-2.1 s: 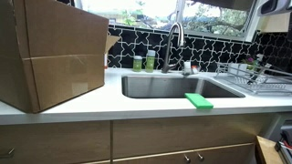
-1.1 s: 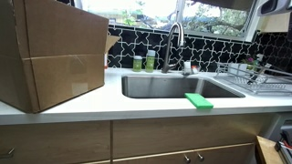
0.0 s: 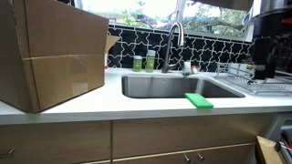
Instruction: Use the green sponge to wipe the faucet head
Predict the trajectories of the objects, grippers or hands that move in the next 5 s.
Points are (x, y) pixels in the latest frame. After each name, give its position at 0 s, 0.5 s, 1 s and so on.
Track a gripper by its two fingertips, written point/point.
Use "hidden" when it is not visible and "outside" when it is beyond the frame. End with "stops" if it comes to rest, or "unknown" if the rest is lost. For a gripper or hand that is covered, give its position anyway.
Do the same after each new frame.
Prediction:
gripper: (268, 78)/(259, 80) (239, 75)/(232, 78) (219, 82)/(220, 87) (214, 87)/(220, 93) (209, 86)/(216, 92) (200, 90)/(210, 97) (196, 94)/(207, 101) (194, 96)/(205, 103) (194, 97)/(204, 104) (194, 97)/(202, 104) (194, 98)/(201, 103)

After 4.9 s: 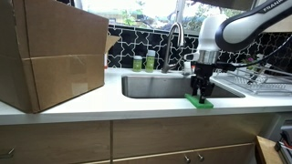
green sponge: (199, 101) (199, 101) (198, 101) (198, 101) (198, 94) (199, 84) (202, 72) (204, 67) (204, 61) (203, 44) (200, 33)
gripper: (194, 98)/(201, 103) (194, 98)/(200, 103) (194, 100)/(197, 102) (195, 100)/(197, 102) (195, 99)/(196, 100) (197, 88)/(198, 89) (202, 69)/(202, 70) (204, 66)/(205, 66) (204, 63)/(204, 63) (205, 42)/(204, 42) (203, 31)/(202, 31)

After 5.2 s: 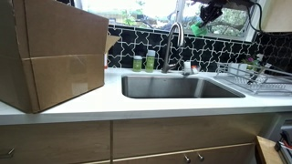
green sponge: (198, 30) (197, 27) (195, 25) (192, 24) (187, 23) (181, 22) (181, 26) (184, 31) (185, 34) (183, 36) (183, 36)
gripper: (201, 28)/(200, 28) (199, 25)/(198, 25) (199, 25)/(198, 25) (194, 21)/(193, 21) (186, 21)/(185, 21) (183, 20)/(182, 20) (181, 24)/(180, 24) (187, 31)/(186, 31) (188, 33)/(187, 33) (185, 36)/(184, 36) (187, 37)/(186, 37)

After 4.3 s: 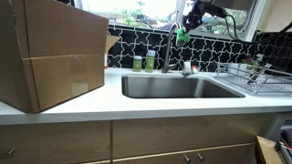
green sponge: (183, 36) (183, 36) (183, 37) (184, 33) (184, 22) (183, 27) (184, 33) (184, 38) (186, 41) (187, 41) (187, 43)
gripper: (185, 35)/(184, 34) (186, 37)/(185, 37) (186, 37)/(185, 36) (186, 32)/(185, 32) (187, 22)/(187, 22) (185, 27)/(184, 27) (186, 34)/(186, 33) (186, 38)/(185, 38) (187, 41)/(186, 41) (188, 41)/(187, 41) (190, 41)/(189, 41)

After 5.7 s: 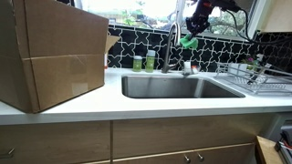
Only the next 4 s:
green sponge: (189, 42) (188, 44) (185, 68) (194, 87) (196, 94) (195, 99) (195, 101) stops
gripper: (191, 41)/(190, 41) (190, 42)/(189, 42) (187, 67)/(186, 67) (195, 84)/(194, 84) (197, 91)/(196, 91) (197, 95)/(195, 96) (200, 96)/(191, 98) (201, 88)/(187, 90) (209, 49)/(193, 48)

